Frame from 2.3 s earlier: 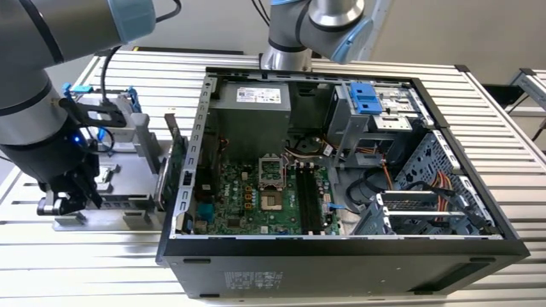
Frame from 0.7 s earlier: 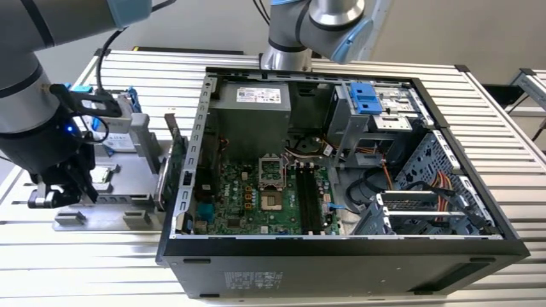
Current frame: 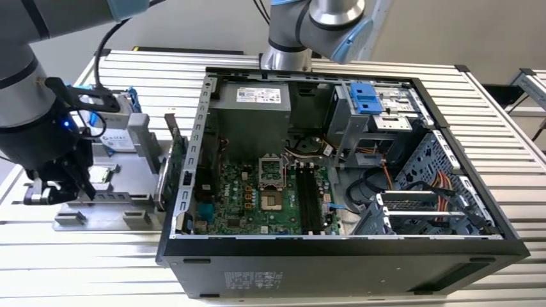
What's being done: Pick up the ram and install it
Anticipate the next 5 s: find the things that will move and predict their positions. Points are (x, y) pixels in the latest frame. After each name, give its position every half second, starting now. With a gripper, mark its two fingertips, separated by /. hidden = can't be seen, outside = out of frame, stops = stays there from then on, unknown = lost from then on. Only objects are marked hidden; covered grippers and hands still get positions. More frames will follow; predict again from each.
RAM stick: (84, 197) (83, 195) (81, 193) (79, 190) (78, 188) (76, 185) (74, 183) (72, 180) (71, 178) (69, 175) (67, 172)
gripper: (88, 197)/(88, 197) (87, 195)/(87, 195) (85, 193)/(85, 193) (83, 190)/(83, 190) (81, 188)/(81, 188) (78, 185)/(78, 185) (76, 183)/(76, 183) (74, 180)/(74, 180) (72, 178)/(72, 178) (70, 175)/(70, 175) (68, 173)/(68, 173)

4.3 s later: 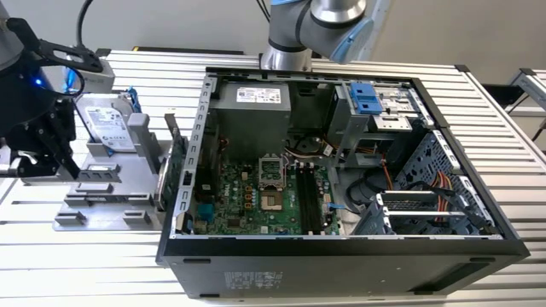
RAM stick: (70, 177) (68, 174) (66, 171) (63, 168) (60, 165) (58, 162) (55, 159) (53, 156) (50, 152) (48, 147) (45, 142)
gripper: (71, 176)/(71, 176) (69, 174)/(69, 174) (67, 171)/(67, 171) (64, 168)/(64, 168) (62, 165)/(62, 165) (59, 162)/(59, 162) (57, 158)/(57, 158) (54, 155)/(54, 155) (53, 151)/(53, 151) (52, 147)/(52, 147) (50, 141)/(50, 141)

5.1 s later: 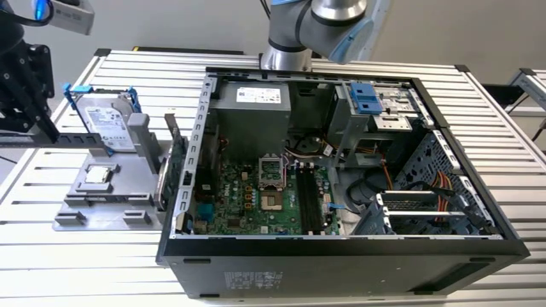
RAM stick: (44, 141) (41, 136) (40, 135) (40, 135) (43, 135) (47, 135) (52, 135) (57, 135) (62, 135) (69, 135) (76, 135)
gripper: (49, 140)/(49, 140) (46, 135)/(46, 135) (44, 133)/(44, 133) (44, 133)/(44, 133) (47, 134)/(47, 134) (51, 134)/(51, 134) (56, 134)/(56, 134) (61, 134)/(61, 134) (66, 134)/(66, 134) (72, 134)/(72, 134) (79, 134)/(79, 134)

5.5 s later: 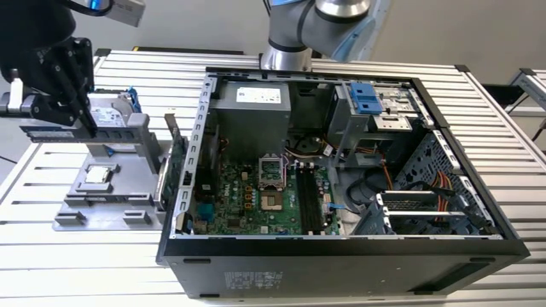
RAM stick: (83, 135) (90, 135) (97, 135) (104, 135) (111, 135) (119, 135) (127, 135) (136, 136) (144, 136) (152, 136) (160, 136)
gripper: (87, 134)/(87, 134) (94, 134)/(94, 134) (101, 134)/(101, 134) (108, 134)/(108, 134) (115, 134)/(115, 134) (123, 134)/(123, 134) (132, 135)/(132, 135) (141, 135)/(141, 135) (149, 135)/(149, 135) (157, 135)/(157, 135) (165, 136)/(165, 136)

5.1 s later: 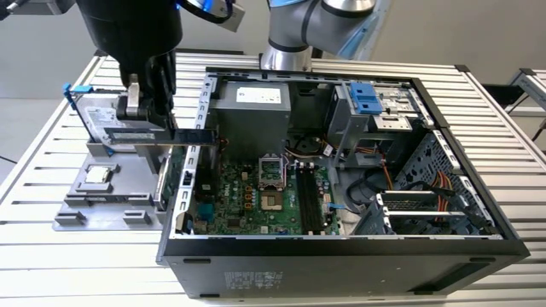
RAM stick: (161, 136) (169, 137) (177, 137) (185, 137) (192, 137) (197, 137) (198, 137) (198, 137) (201, 137) (205, 137) (210, 137)
gripper: (166, 136)/(166, 136) (174, 136)/(174, 136) (182, 136)/(182, 136) (190, 137)/(190, 137) (197, 137)/(197, 137) (203, 137)/(203, 137) (204, 137)/(204, 137) (204, 137)/(204, 137) (205, 137)/(205, 137) (208, 137)/(208, 137) (214, 137)/(214, 137)

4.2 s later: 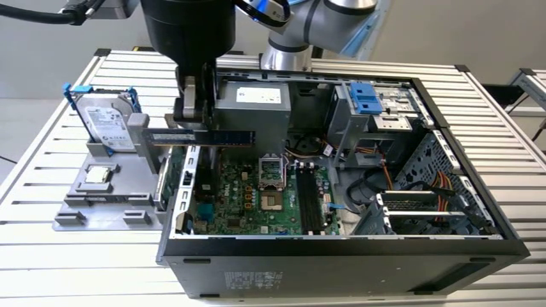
RAM stick: (201, 137) (207, 137) (212, 137) (218, 137) (224, 137) (230, 137) (234, 137) (241, 137) (247, 137) (254, 137) (260, 137)
gripper: (206, 137)/(206, 137) (210, 137)/(210, 137) (216, 137)/(216, 137) (223, 137)/(223, 137) (229, 137)/(229, 137) (235, 137)/(235, 137) (241, 137)/(241, 137) (246, 137)/(246, 137) (253, 137)/(253, 137) (259, 137)/(259, 137) (265, 137)/(265, 137)

